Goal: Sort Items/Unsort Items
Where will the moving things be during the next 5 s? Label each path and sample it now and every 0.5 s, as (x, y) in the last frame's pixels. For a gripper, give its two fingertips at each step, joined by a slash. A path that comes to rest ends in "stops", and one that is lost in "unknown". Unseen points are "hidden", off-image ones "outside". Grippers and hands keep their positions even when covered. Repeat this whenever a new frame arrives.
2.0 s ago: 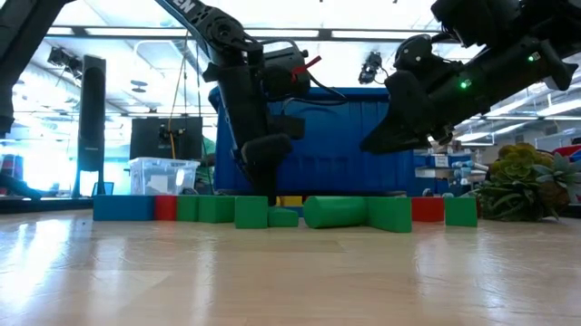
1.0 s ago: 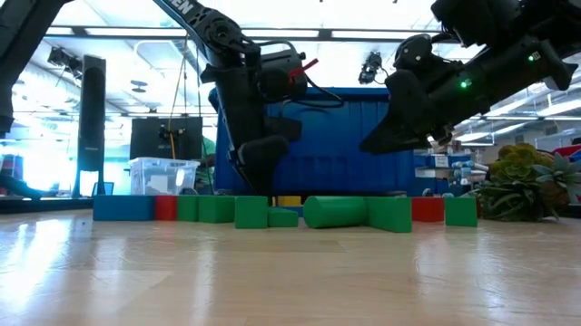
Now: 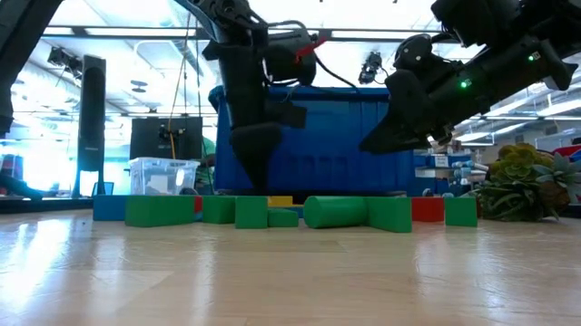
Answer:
yellow cylinder block: hidden hidden hidden (253, 155) (334, 55) (330, 63) hidden hidden hidden hidden hidden
left gripper: (261, 194)/(263, 193) (241, 214)/(243, 209) (259, 187)/(257, 182) (277, 160)/(271, 156) (350, 45)/(340, 44) (340, 59)/(324, 62) (332, 93)/(312, 94) (326, 89)/(306, 92) (323, 37)/(306, 42) (303, 33)/(289, 38) (271, 71)/(260, 74)
right gripper: (359, 148)/(373, 153) (360, 148)/(373, 154) (360, 148)/(374, 154) (360, 148)/(374, 155) (359, 146)/(373, 152) (359, 146)/(373, 152) (359, 146)/(373, 153) (360, 149)/(375, 155) (362, 150)/(376, 157) (357, 144)/(371, 151) (348, 134)/(362, 142)

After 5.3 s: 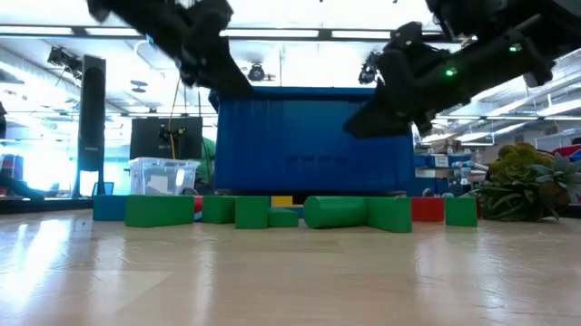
yellow cube: (281, 205) (281, 205) (281, 205) (277, 205) (271, 205) (274, 205) (275, 205) (272, 205) (298, 118) (317, 50) hidden
left gripper: (251, 94)/(242, 96) (264, 141)/(257, 141) (276, 188)/(272, 186) (279, 200)/(276, 197) (273, 192)/(269, 191) (273, 199)/(268, 199) (275, 200)/(268, 200) (278, 208)/(271, 206) (302, 118)/(295, 117) (323, 48)/(312, 49) (324, 48)/(310, 49)
right gripper: (343, 128)/(357, 137) (342, 133)/(356, 142) (341, 138)/(355, 147) (348, 151)/(364, 159) stops

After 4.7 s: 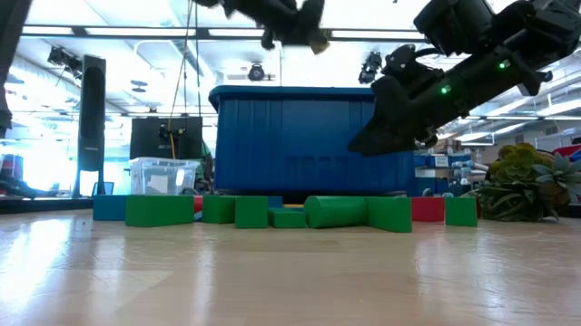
left gripper: (325, 42)/(312, 43) (324, 53)/(309, 53) (322, 63)/(306, 63) (320, 74)/(303, 72) (317, 95)/(305, 93) (313, 116)/(306, 114) (307, 145)/(303, 144) (298, 187)/(295, 185) (291, 212)/(289, 208) (290, 204)/(288, 201) (285, 189)/(291, 188)
right gripper: (348, 148)/(364, 155) (350, 151)/(368, 158) (353, 155)/(371, 161) stops

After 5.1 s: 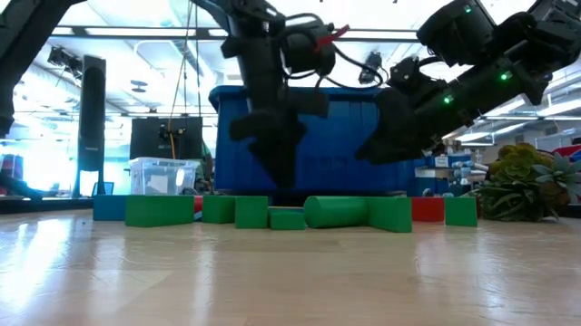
flat yellow block: hidden hidden (295, 167) (324, 63) hidden hidden hidden hidden hidden hidden hidden
left gripper: (283, 187)/(292, 186) (270, 216)/(285, 211) (286, 178)/(291, 174) (325, 64)/(320, 64) (331, 62)/(318, 62) (327, 93)/(306, 92) (318, 79)/(298, 79) (307, 36)/(293, 37) outside outside (227, 98)/(222, 97)
right gripper: (354, 157)/(372, 164) (353, 157)/(372, 163) (354, 156)/(372, 162) (355, 154)/(373, 161) (355, 152)/(373, 159) (355, 152)/(373, 158) (354, 150)/(373, 156) (353, 148)/(372, 154) (345, 135)/(361, 145) (332, 117)/(343, 130) (333, 120)/(343, 134)

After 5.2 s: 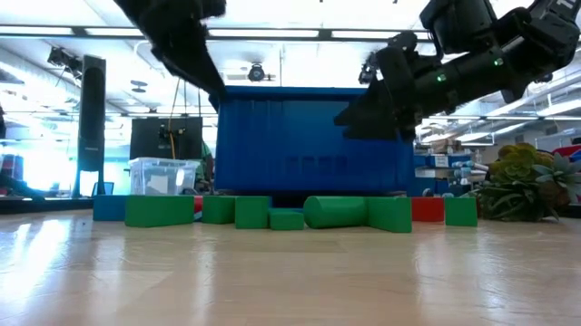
left gripper: (227, 98)/(222, 97) (238, 128)/(232, 127) (246, 140)/(238, 140) (243, 78)/(232, 82) (233, 65)/(224, 71) (235, 65)/(225, 70) (236, 64)/(226, 69) (238, 63)/(228, 68) (239, 61)/(229, 67) (242, 59)/(231, 65) (244, 56)/(233, 62)
right gripper: (333, 121)/(343, 136) (338, 134)/(350, 147) (338, 138)/(351, 150) (315, 105)/(330, 120) (331, 141)/(345, 148) (314, 180)/(324, 186) (319, 186)/(328, 192) (322, 190)/(331, 196) (324, 194)/(335, 200) (320, 192)/(331, 198) (312, 191)/(322, 196)

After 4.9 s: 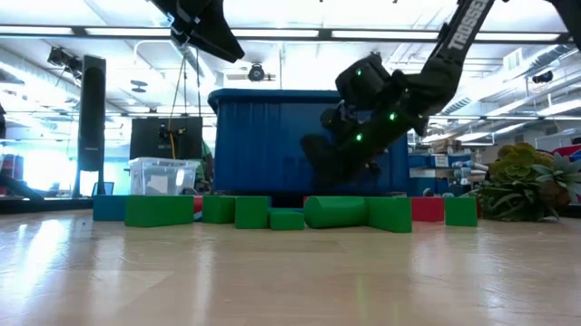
red rectangular block: (319, 204) (315, 204) (290, 204) stops
left gripper: (244, 56)/(233, 62) (243, 56)/(232, 62) (243, 56)/(232, 62) (247, 64)/(237, 70) (251, 72)/(241, 77) (267, 57)/(257, 69) (258, 69)/(250, 80) (243, 89)/(237, 95) (229, 108)/(224, 111) (225, 117)/(219, 120) (231, 142)/(218, 148)
right gripper: (312, 188)/(322, 194) (311, 201)/(322, 205) (287, 192)/(294, 194) (314, 148)/(320, 151) (341, 104)/(347, 108) (359, 133)/(364, 136) (377, 152)/(383, 156) (394, 168)/(403, 173) (411, 185)/(422, 190) (399, 173)/(402, 176) (351, 156)/(357, 158)

